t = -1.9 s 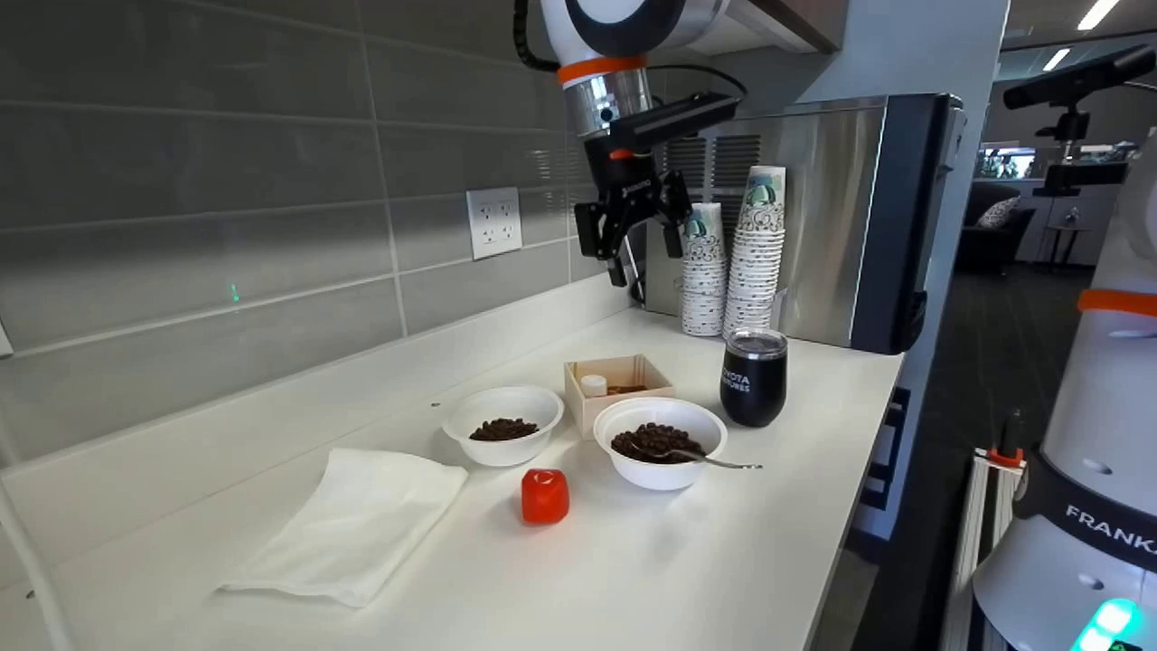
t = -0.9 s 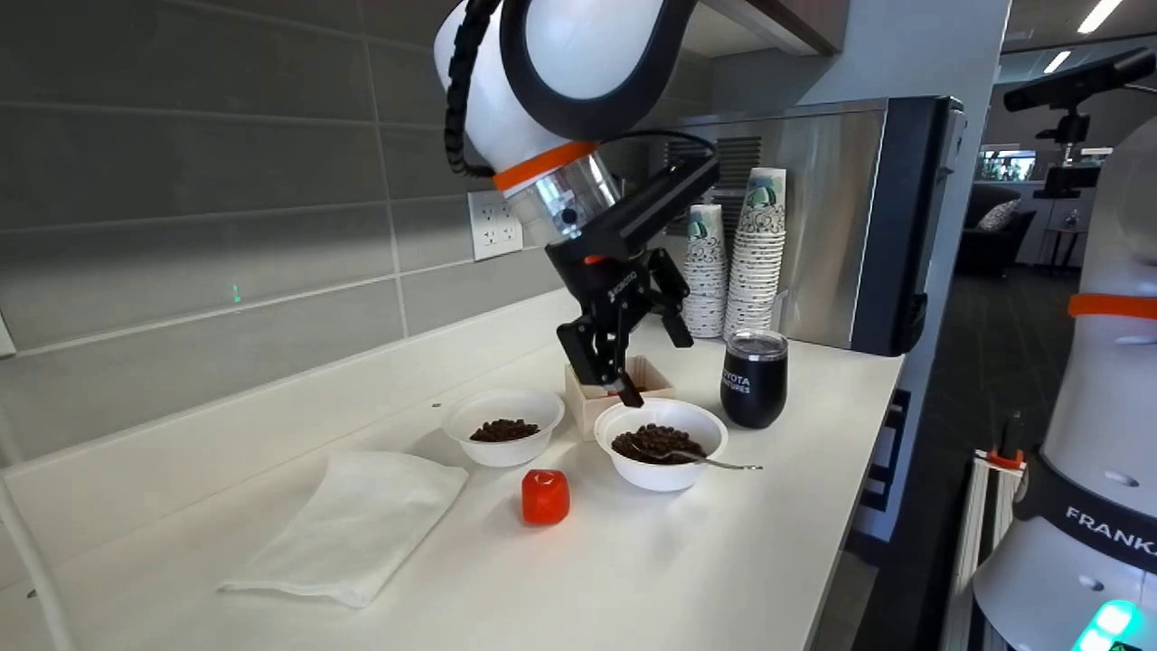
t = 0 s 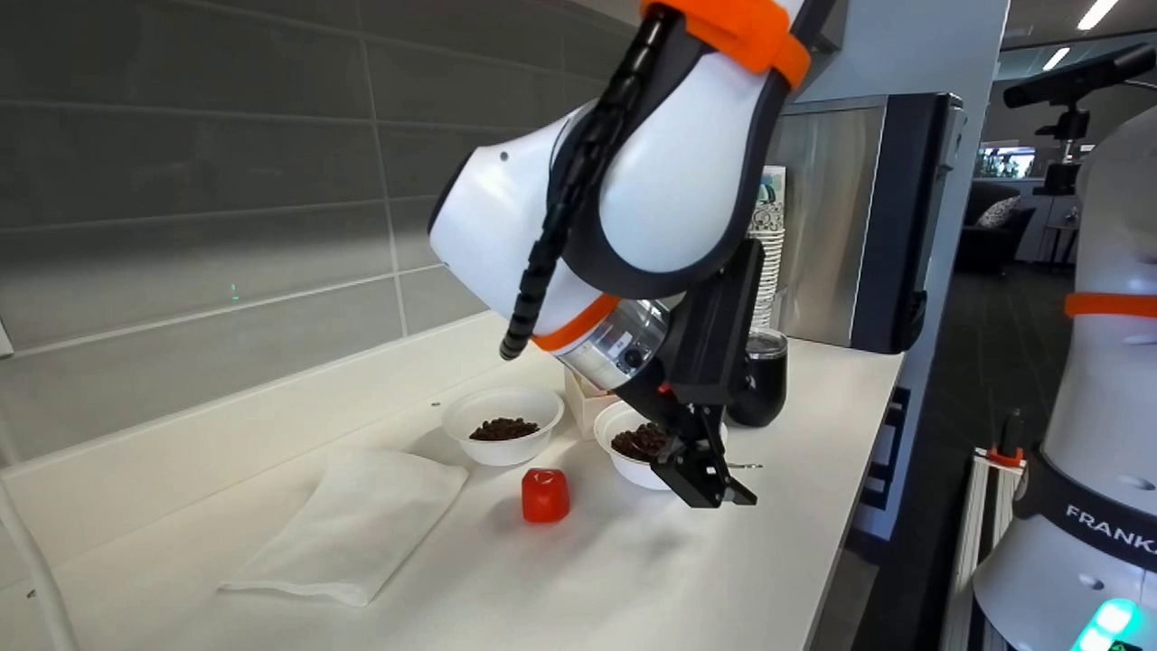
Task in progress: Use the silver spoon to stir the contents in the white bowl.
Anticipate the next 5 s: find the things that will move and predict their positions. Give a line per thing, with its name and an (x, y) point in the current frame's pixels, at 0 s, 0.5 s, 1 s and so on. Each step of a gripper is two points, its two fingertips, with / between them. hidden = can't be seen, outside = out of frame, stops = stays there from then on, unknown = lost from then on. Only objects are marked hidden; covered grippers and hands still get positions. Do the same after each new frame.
silver spoon: (696, 459) (696, 459) (696, 459) (695, 456) (693, 449) (694, 417) (704, 429) (689, 434) (665, 432) (642, 431) (643, 446)
white bowl full of coffee beans: (660, 443) (660, 443) (660, 443) (659, 443) (655, 443) (654, 443) (654, 443) (646, 442) (634, 440) (623, 438) (617, 441)
gripper: (758, 411)/(745, 494) (757, 426)/(740, 507) (755, 443)/(739, 501) (751, 468)/(748, 479) (748, 467)/(746, 471) (754, 426)/(753, 430) (755, 444)/(753, 448) (743, 456)/(741, 458) (697, 446)/(694, 448) (686, 459)/(682, 460) (684, 485)/(681, 486)

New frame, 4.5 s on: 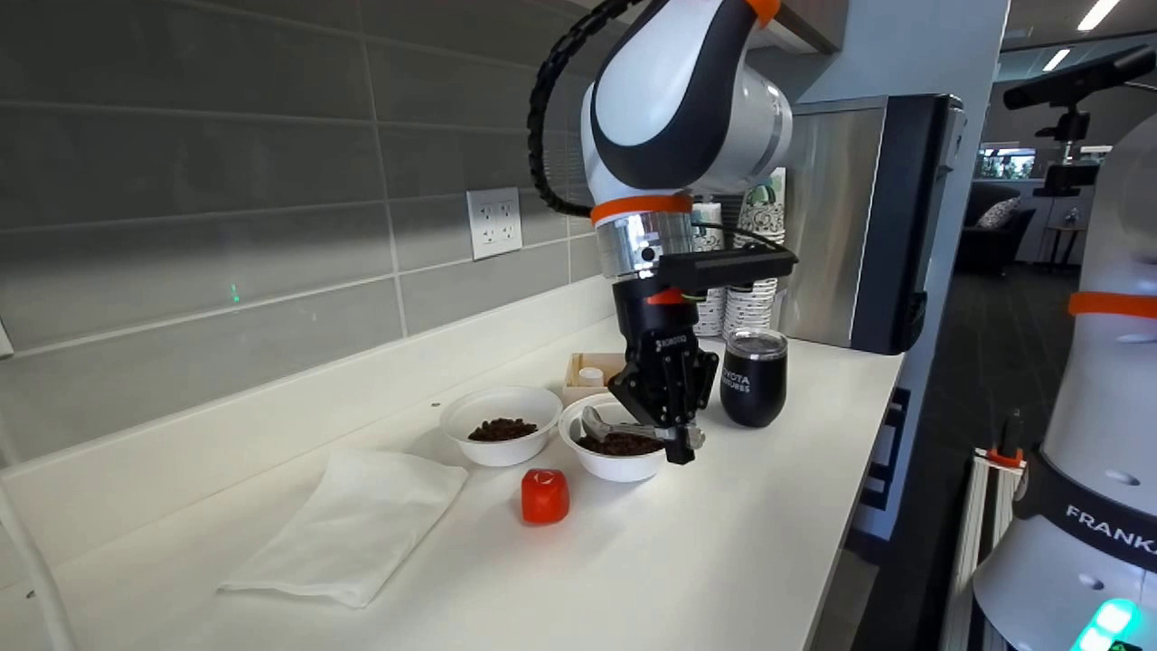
silver spoon: (640, 430) (643, 447) (653, 447) (689, 456) (723, 452) (736, 439) (698, 438) (658, 467) (689, 477) (700, 471) (712, 464)
white bowl full of coffee beans: (622, 438) (616, 442) (616, 445) (631, 452) (663, 447) (689, 437) (682, 436) (625, 450) (622, 472) (633, 477) (645, 483)
gripper: (685, 460)/(681, 461) (685, 486)/(681, 487) (695, 479)/(692, 480) (735, 484)/(732, 485) (782, 476)/(779, 477) (792, 461)/(788, 462) (746, 465)/(742, 467) (710, 500)/(707, 502) (751, 504)/(748, 506) (804, 489)/(801, 492) (817, 475)/(813, 478)

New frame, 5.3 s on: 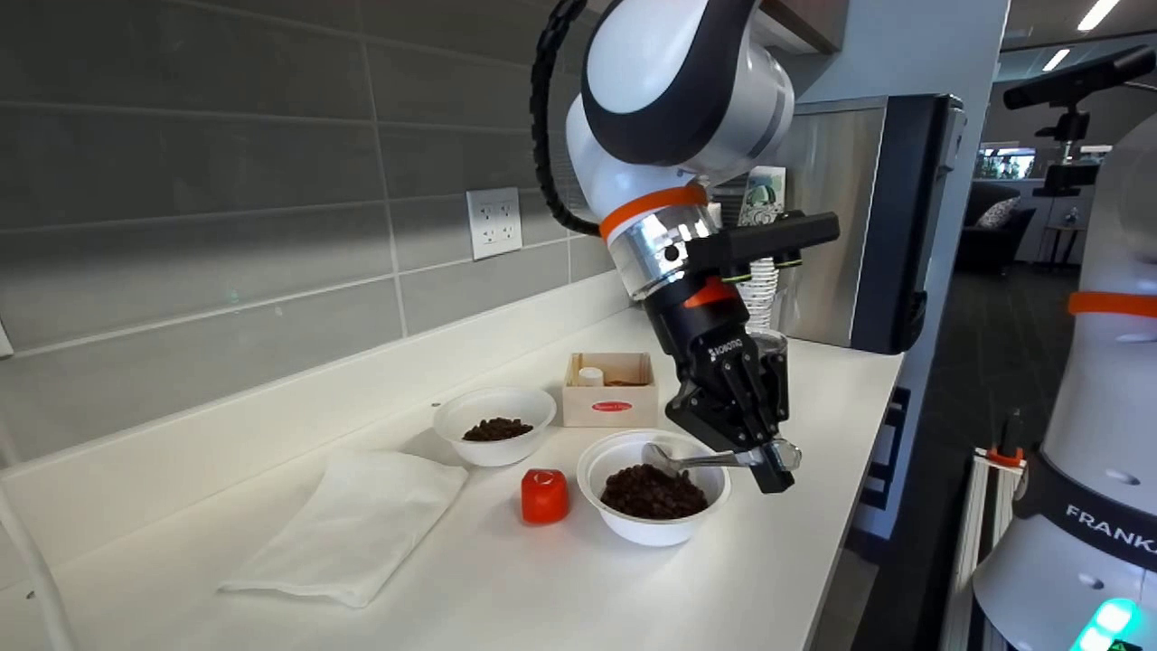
silver spoon: (720, 459) (702, 476) (750, 487) (740, 487) (719, 486) (699, 486) (697, 505) (707, 509) (729, 494) (746, 482) (690, 493)
white bowl full of coffee beans: (653, 486) (653, 488) (657, 493) (652, 497) (645, 501) (637, 505) (626, 512) (628, 511) (645, 501) (662, 492) (643, 495)
gripper: (784, 485)/(781, 488) (768, 505)/(765, 507) (821, 510)/(819, 513) (850, 490)/(848, 494) (798, 495)/(796, 498) (769, 510)/(767, 513) (758, 523)/(756, 526) (807, 542)/(806, 545) (822, 520)/(820, 524) (822, 501)/(820, 505) (756, 521)/(754, 524)

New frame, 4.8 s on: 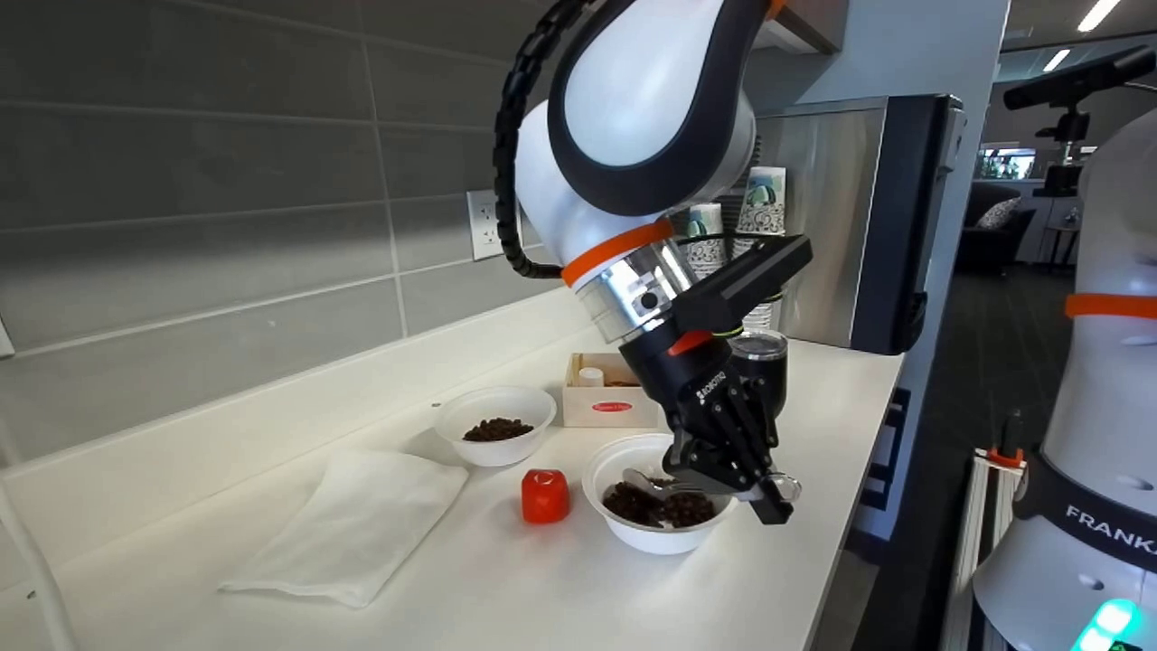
silver spoon: (711, 486) (664, 503) (694, 512) (705, 499) (716, 486) (724, 475) (692, 498) (700, 499) (740, 476) (741, 474) (718, 481)
white bowl full of coffee beans: (660, 494) (620, 498) (620, 503) (631, 505) (641, 506) (651, 508) (647, 508) (638, 508) (642, 505) (655, 493) (659, 480)
gripper: (780, 512)/(778, 516) (736, 530)/(734, 534) (776, 527)/(775, 531) (828, 533)/(827, 537) (834, 500)/(832, 505) (803, 485)/(802, 489) (772, 511)/(771, 516) (774, 513)/(774, 517) (820, 479)/(820, 484) (825, 484)/(825, 489) (779, 483)/(778, 488)

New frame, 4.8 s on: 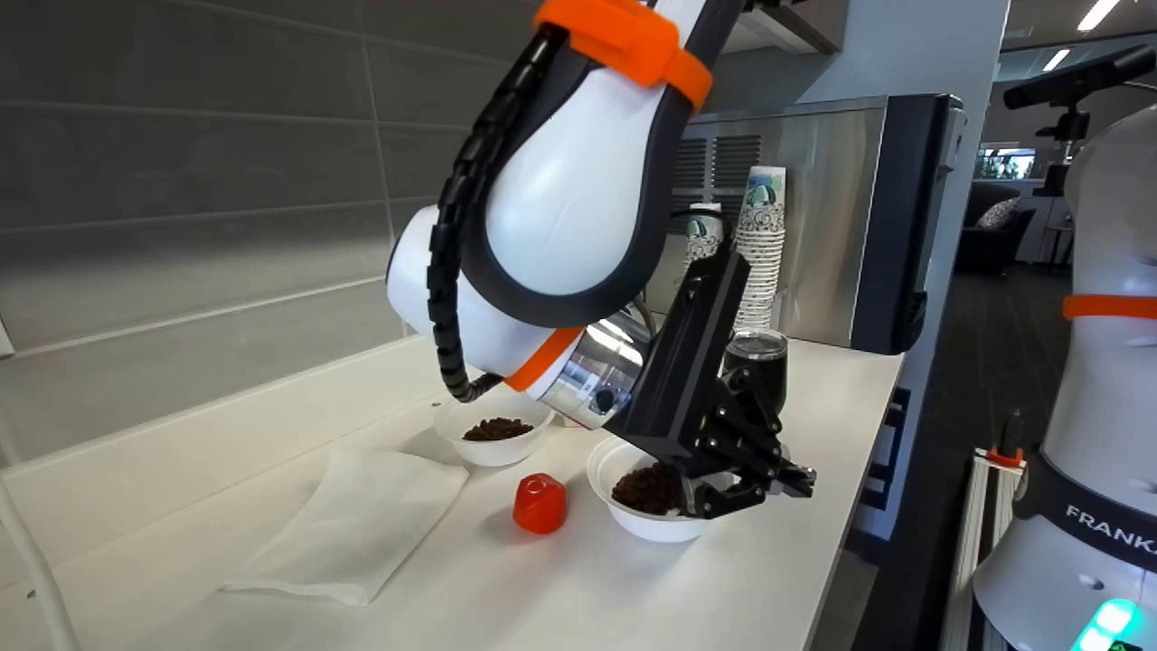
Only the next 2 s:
silver spoon: (732, 476) (697, 489) (683, 495) stops
gripper: (802, 481)/(801, 486) (757, 502)/(756, 507) (743, 504)/(734, 529) (723, 457)/(688, 532) (717, 425)/(659, 505)

